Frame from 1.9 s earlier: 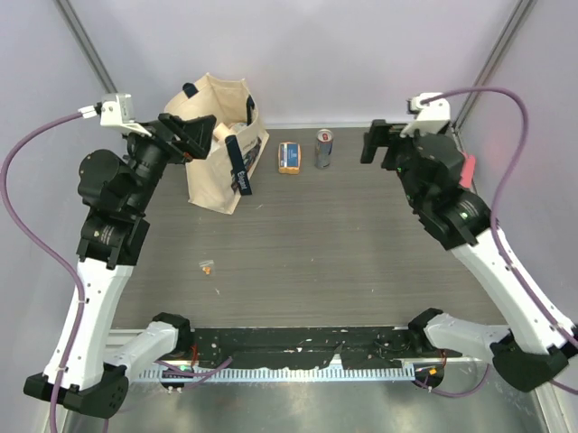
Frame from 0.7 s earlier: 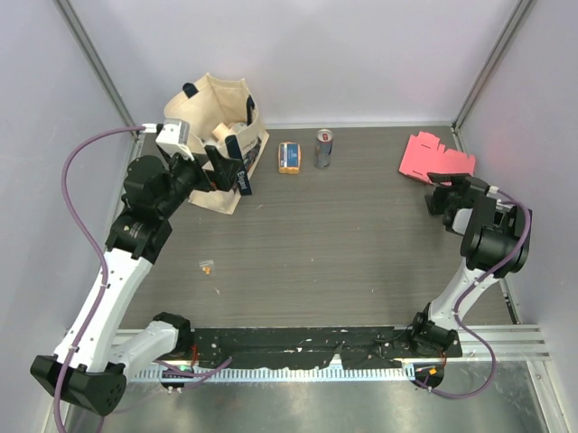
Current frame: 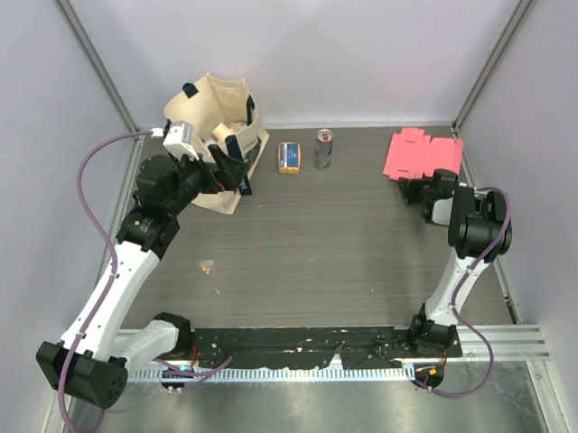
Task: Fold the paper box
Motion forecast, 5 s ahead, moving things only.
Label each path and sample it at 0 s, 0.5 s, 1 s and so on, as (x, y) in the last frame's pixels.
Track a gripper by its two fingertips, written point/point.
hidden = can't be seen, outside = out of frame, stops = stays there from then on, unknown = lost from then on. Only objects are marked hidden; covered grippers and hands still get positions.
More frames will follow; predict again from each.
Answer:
pink paper box: (422, 156) (403, 168) (389, 181) (384, 179) (347, 179) (317, 219) (312, 255) (314, 263) (316, 236) (312, 222) (309, 225)
robot's left gripper: (221, 165)/(248, 163) (293, 215)/(307, 202) (345, 216)/(353, 205) (357, 191)/(359, 189) (321, 196)/(322, 196) (289, 219)/(289, 219) (284, 249)/(284, 249) (284, 251)/(284, 251) (244, 204)/(262, 211) (260, 202)/(271, 200) (275, 196)/(275, 196)
robot's right gripper: (400, 181)/(399, 181) (381, 211)/(381, 211) (374, 222)/(374, 222) (372, 222)/(372, 223) (374, 210)/(381, 223) (343, 197)/(361, 196) (320, 213)/(329, 201) (315, 225)/(316, 221) (330, 200)/(330, 200) (340, 180)/(341, 180) (340, 182)/(340, 182)

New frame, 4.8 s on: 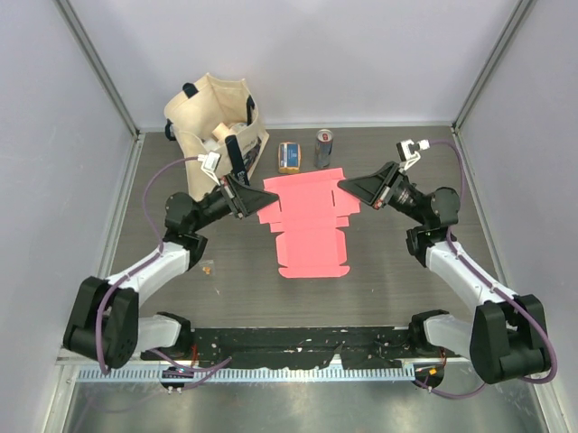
pink paper box: (310, 222) (306, 233) (301, 243) (297, 251) (299, 258) (300, 263) (300, 258) (304, 253) (306, 255) stops
robot's left gripper: (277, 195)/(277, 195) (272, 205)/(272, 205) (275, 213)/(275, 213) (276, 222)/(276, 222) (278, 224)/(278, 224) (283, 231)/(283, 231) (280, 216)/(285, 218) (255, 225)/(264, 222) (270, 243)/(279, 242) (280, 241)/(285, 240) (290, 244)/(292, 245)
robot's right gripper: (339, 182)/(339, 182) (334, 190)/(336, 192) (320, 207)/(326, 193) (303, 225)/(305, 216) (309, 222)/(314, 207) (303, 225)/(306, 212) (304, 218)/(304, 218) (309, 228)/(309, 228) (314, 228)/(314, 228) stops

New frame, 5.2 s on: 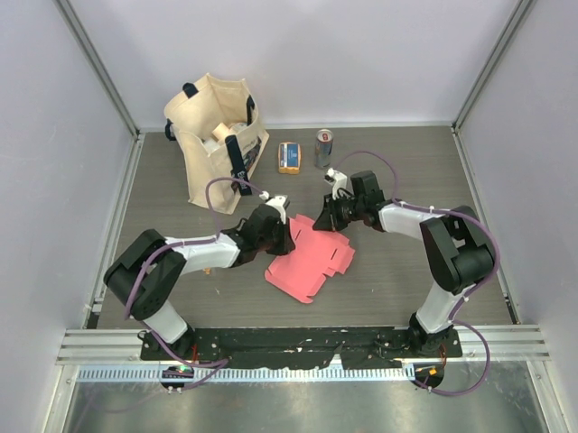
robot's left gripper: (293, 246)/(295, 247) (298, 247)/(306, 248) (285, 206)/(290, 205) (293, 208)/(294, 208) (298, 212)/(299, 212) (305, 221)/(306, 221) (296, 219)/(308, 217) (291, 216)/(299, 217) (294, 210)/(304, 213) (297, 219)/(301, 220) (294, 216)/(294, 216)
robot's right gripper: (314, 228)/(314, 227) (315, 229)/(315, 229) (315, 228)/(315, 228) (313, 226)/(313, 225) (313, 227)/(313, 227) (312, 228)/(312, 228) (314, 224)/(315, 224) (314, 223)/(314, 223) (312, 224)/(312, 224) (311, 225)/(311, 225) (313, 198)/(330, 196)

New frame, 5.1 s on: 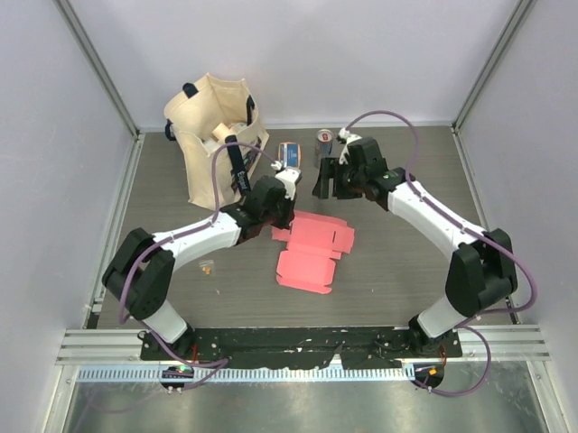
pink paper box: (311, 250) (308, 244) (307, 242) (310, 240) (313, 242) (313, 243) (315, 240) stops
robot's left gripper: (293, 216)/(293, 216) (287, 211)/(287, 211) (286, 210)/(286, 210) (288, 209)/(289, 209) (284, 210)/(301, 217) (284, 220)/(289, 221) (284, 224)/(289, 225) (285, 215)/(286, 215) (292, 221)/(293, 221) (275, 219)/(281, 219) (264, 226)/(270, 225)
robot's right gripper: (315, 193)/(335, 193) (319, 194)/(329, 211) (307, 205)/(310, 222) (311, 205)/(312, 212) (314, 215)/(314, 215) (311, 216)/(311, 216) (313, 212)/(313, 213) stops

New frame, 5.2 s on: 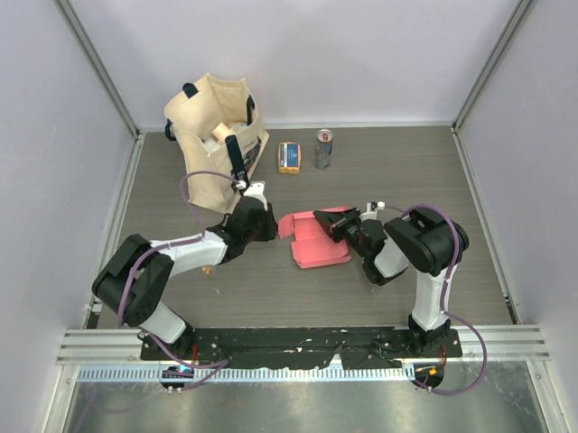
pink paper box: (318, 237) (324, 243) (326, 250) (322, 233) (316, 225) (317, 228) (317, 229) (317, 229) (319, 230) (323, 232) (325, 234)
robot's left gripper: (272, 227)/(278, 227) (294, 229)/(298, 230) (291, 237)/(300, 239) (281, 230)/(293, 233) (268, 230)/(281, 232) (270, 220)/(282, 223) (283, 218)/(295, 223) (265, 222)/(279, 227) (267, 221)/(278, 223) (282, 221)/(292, 225) (287, 221)/(299, 227)
robot's right gripper: (315, 213)/(315, 214) (317, 217)/(317, 218) (319, 225)/(319, 225) (315, 206)/(315, 206) (311, 201)/(311, 202) (310, 205)/(310, 206) (310, 205)/(310, 205) (312, 207)/(312, 208) (312, 207)/(312, 208) (314, 206)/(314, 206) (316, 208)/(317, 209)

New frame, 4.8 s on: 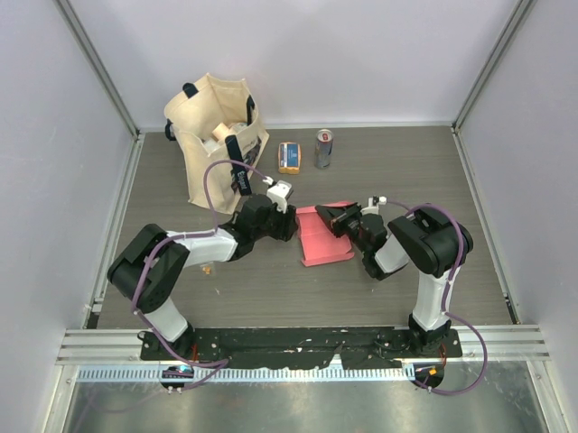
robot's left gripper: (286, 221)/(298, 227) (288, 221)/(301, 227) (299, 221)/(307, 225) (297, 223)/(302, 225) (295, 221)/(299, 222) (282, 230)/(286, 230) (269, 221)/(284, 224) (288, 217)/(300, 223) (282, 226)/(295, 233) (276, 215)/(291, 221) (287, 219)/(294, 222)

